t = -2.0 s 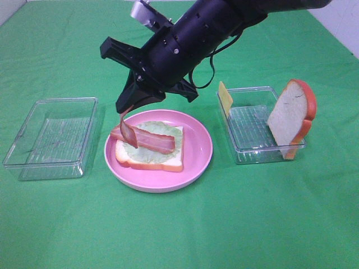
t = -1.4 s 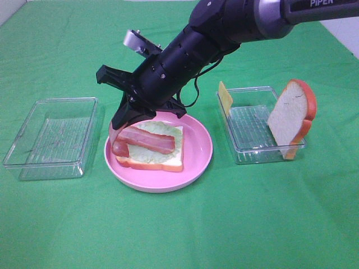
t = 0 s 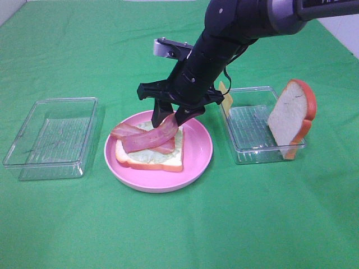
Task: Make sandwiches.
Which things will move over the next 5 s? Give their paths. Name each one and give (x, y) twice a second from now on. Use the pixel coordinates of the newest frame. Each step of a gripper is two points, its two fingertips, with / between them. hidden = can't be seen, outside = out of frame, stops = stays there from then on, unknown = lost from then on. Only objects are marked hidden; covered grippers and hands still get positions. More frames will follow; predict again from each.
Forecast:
yellow cheese slice: (225, 100) (225, 100) (225, 100) (225, 100) (225, 100) (225, 100) (225, 100) (225, 100) (226, 98) (225, 92) (217, 59)
black robot gripper: (155, 127)/(178, 126) (149, 107)/(193, 108) (191, 41)/(246, 46) (200, 53)/(250, 57) (198, 87)/(244, 87) (201, 101)/(240, 100) (212, 102)/(232, 101) (215, 102)/(231, 101) (221, 97)/(225, 96) (222, 86)/(225, 85) (216, 53)/(220, 52)

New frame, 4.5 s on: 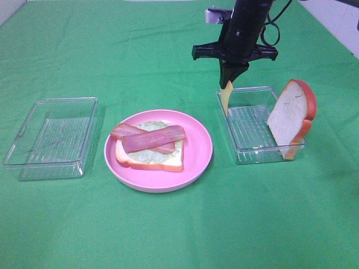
yellow cheese slice: (225, 94) (220, 59) (174, 73) (151, 99) (128, 124) (144, 130) (148, 137) (152, 139) stops
black robot gripper: (222, 89)/(225, 87) (218, 52)/(222, 51) (173, 65)/(177, 65) (149, 92)/(153, 93) (125, 120)/(128, 120) (147, 122)/(151, 122) (155, 132)/(159, 132) (145, 117)/(179, 123) (176, 89)/(228, 99) (247, 73)/(305, 83) (283, 76)/(342, 81)

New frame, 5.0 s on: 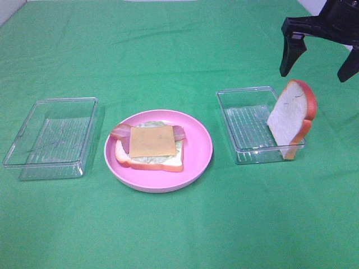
white bread slice: (292, 118) (292, 118) (292, 118) (292, 118) (288, 118) (289, 112) (261, 79) (170, 80) (143, 104) (141, 116) (142, 127)
black robot gripper: (283, 76)/(342, 81) (273, 92)/(328, 96) (269, 109)/(320, 113) (275, 109)/(311, 112) (284, 109)/(303, 110) (288, 105)/(303, 104) (263, 70)/(278, 71) (178, 72)/(189, 81) (151, 97)/(160, 106) (148, 110)/(158, 119) (150, 121)/(159, 130)

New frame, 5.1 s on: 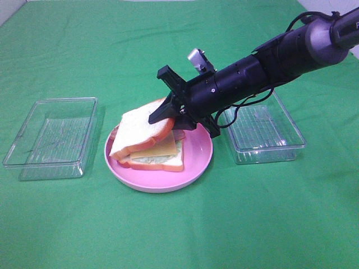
white bread slice: (142, 128) (148, 132) (151, 135) stops
black robot gripper: (150, 122)/(159, 131) (152, 117)/(181, 137) (214, 100)/(258, 108) (318, 71)/(358, 76) outside outside outside outside outside outside outside

